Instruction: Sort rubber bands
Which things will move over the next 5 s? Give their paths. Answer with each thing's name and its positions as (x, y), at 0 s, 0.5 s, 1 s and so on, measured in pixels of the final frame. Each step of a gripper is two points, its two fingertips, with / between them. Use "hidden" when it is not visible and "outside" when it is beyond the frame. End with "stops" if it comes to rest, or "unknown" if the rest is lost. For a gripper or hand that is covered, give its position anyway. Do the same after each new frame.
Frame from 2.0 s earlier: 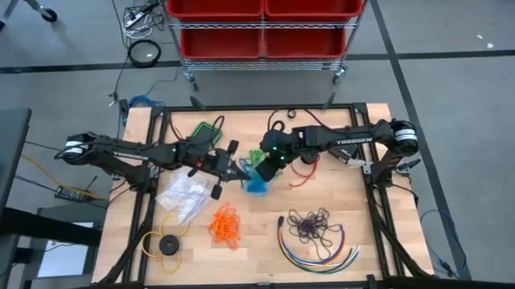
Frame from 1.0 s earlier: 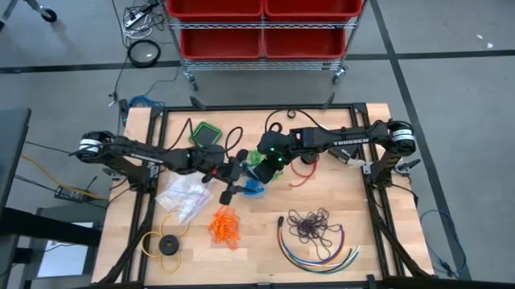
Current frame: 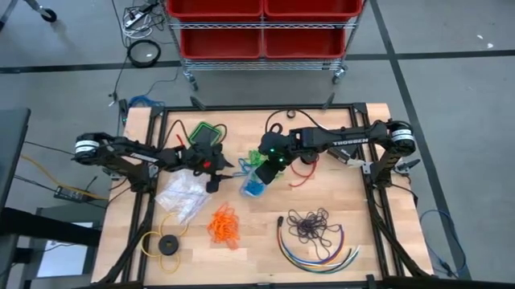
clear zip bag of blue rubber bands: (253, 183) (254, 183) (254, 183) (254, 183) (254, 183) (255, 183) (256, 182) (261, 182) (265, 185) (268, 190) (267, 192)
blue rubber band 1: (253, 188) (254, 188) (254, 188) (254, 188) (254, 188) (254, 187) (255, 187) (260, 184) (264, 186) (266, 190) (266, 192)
blue rubber band 2: (241, 173) (241, 173) (241, 173) (241, 176) (249, 186) (252, 188) (254, 187) (259, 184) (264, 186) (266, 190) (266, 192)
robot's left gripper: (235, 167)/(234, 177) (240, 171)/(240, 179) (238, 176)/(238, 176) (234, 177)/(234, 177) (249, 185)/(249, 185) (253, 185)/(252, 188) (253, 179)/(251, 190) (240, 160)/(240, 170) (239, 163)/(238, 172) (243, 161)/(242, 166) (234, 169)/(234, 169)
robot's right gripper: (264, 172)/(264, 172) (264, 172)/(264, 172) (264, 173)/(264, 173) (263, 173)/(263, 173) (262, 172)/(262, 172) (262, 172)/(262, 172) (263, 172)/(263, 172) (267, 174)/(267, 174) (273, 175)/(273, 175) (273, 177)/(273, 177) (276, 181)/(276, 181)

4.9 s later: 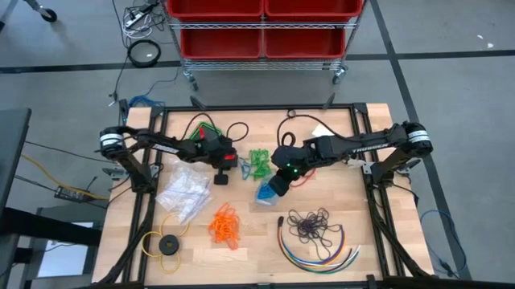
blue rubber band 3: (245, 168) (245, 168) (245, 168) (245, 169) (242, 172) (243, 175) (246, 188) (253, 195) (258, 195) stops
blue rubber band 4: (245, 172) (245, 172) (245, 172) (245, 172) (242, 174) (244, 179) (245, 183) (245, 183) hidden hidden (245, 183)
robot's left gripper: (235, 167)/(235, 167) (239, 175)/(239, 177) (242, 179)/(243, 185) (246, 173)/(247, 176) (242, 179)/(242, 179) (242, 177)/(242, 177) (249, 193)/(249, 193) (253, 201)/(253, 201) (262, 195)/(262, 196) (257, 190)/(254, 199) (251, 178)/(248, 188)

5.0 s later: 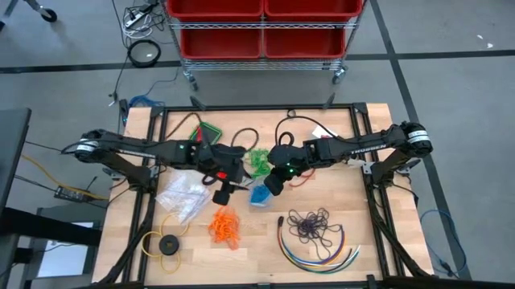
blue rubber band 4: (245, 183) (245, 183) (245, 183) (245, 182) (244, 185) (252, 191) stops
robot's left gripper: (251, 178)/(248, 188) (236, 175)/(234, 184) (238, 180)/(237, 189) (245, 182)/(245, 182) (240, 183)/(240, 183) (252, 188)/(252, 188) (254, 185)/(253, 189) (257, 181)/(253, 193) (239, 188)/(236, 199) (244, 184)/(244, 194) (234, 181)/(235, 192)
robot's right gripper: (267, 179)/(267, 179) (268, 176)/(268, 176) (274, 170)/(274, 170) (274, 174)/(274, 174) (274, 175)/(274, 175) (267, 179)/(267, 179) (266, 178)/(266, 178) stops

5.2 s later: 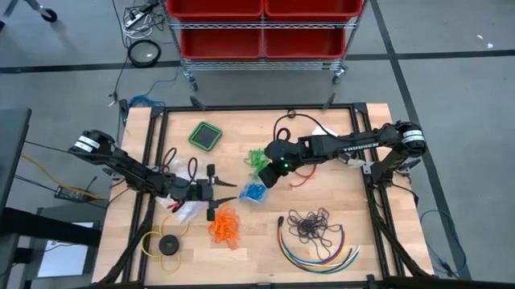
robot's left gripper: (237, 187)/(237, 198) (243, 185)/(245, 195) (245, 188)/(246, 194) (245, 193)/(245, 193) (240, 187)/(240, 187) (237, 185)/(237, 185) (237, 185)/(237, 185) (238, 187)/(238, 187) stops
robot's right gripper: (264, 175)/(264, 175) (263, 172)/(263, 172) (264, 170)/(264, 170) (263, 170)/(264, 169) (263, 175)/(266, 169) (245, 190)/(246, 181) (237, 189)/(237, 180) (238, 190)/(239, 181) (241, 187)/(242, 180) (244, 186)/(244, 183) (248, 185)/(248, 185)

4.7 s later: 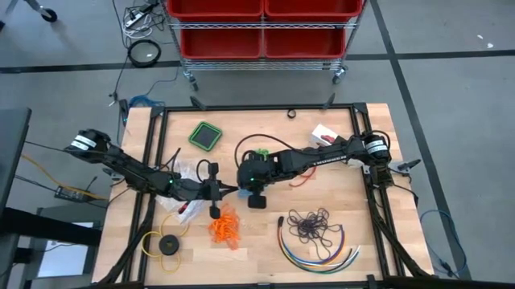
robot's left gripper: (239, 189)/(239, 189) (239, 191)/(239, 192) (240, 179)/(240, 186) (242, 179)/(242, 185) (243, 181)/(243, 185) (245, 180)/(245, 184) (247, 181)/(247, 185) (247, 186)/(247, 187) stops
robot's right gripper: (245, 185)/(245, 184) (248, 184)/(248, 184) (247, 184)/(247, 184) (247, 184)/(247, 184) (247, 184)/(247, 184) (247, 183)/(247, 183) (248, 183)/(248, 183) (247, 184)/(247, 182) (247, 184)/(247, 181) (252, 182)/(252, 182) (269, 180)/(269, 180)

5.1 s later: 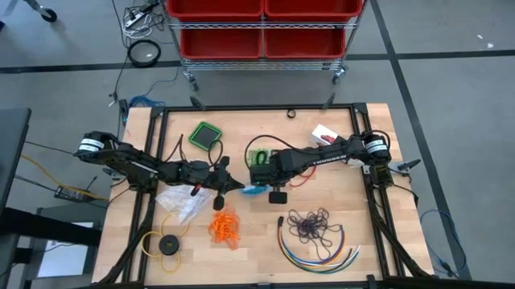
clear zip bag of blue rubber bands: (256, 189) (254, 188) (253, 188) (253, 189) (254, 178) (256, 148) (266, 145) (280, 159) (293, 173) (315, 180) (325, 191)
blue rubber band 1: (253, 190) (250, 190) (249, 189) (248, 190) (249, 180) (251, 152) (260, 149) (273, 162) (287, 176) (310, 182) (318, 195)
blue rubber band 2: (253, 190) (250, 190) (249, 189) (248, 190) (249, 180) (251, 152) (260, 149) (273, 162) (287, 176) (310, 182) (318, 195)
blue rubber band 3: (253, 190) (250, 190) (249, 189) (248, 190) (249, 180) (251, 152) (260, 149) (273, 162) (287, 176) (310, 182) (318, 195)
blue rubber band 4: (253, 190) (250, 190) (249, 189) (248, 190) (249, 180) (251, 152) (260, 149) (273, 162) (287, 176) (310, 182) (318, 195)
robot's left gripper: (245, 188)/(245, 188) (241, 188)/(241, 188) (241, 187)/(241, 188) (241, 188)/(240, 193) (242, 189)/(242, 190) (252, 154)/(252, 154) (234, 133)/(234, 133) (250, 162)/(250, 162) (278, 165)/(278, 165) (304, 172)/(304, 172) (315, 181)/(315, 181)
robot's right gripper: (275, 179)/(275, 179) (287, 174)/(287, 174) (290, 182)/(290, 179) (287, 184)/(287, 182) (289, 195)/(290, 193) (294, 205)/(295, 204) (305, 211)/(306, 210) (322, 214)/(322, 213) (339, 232)/(339, 232) stops

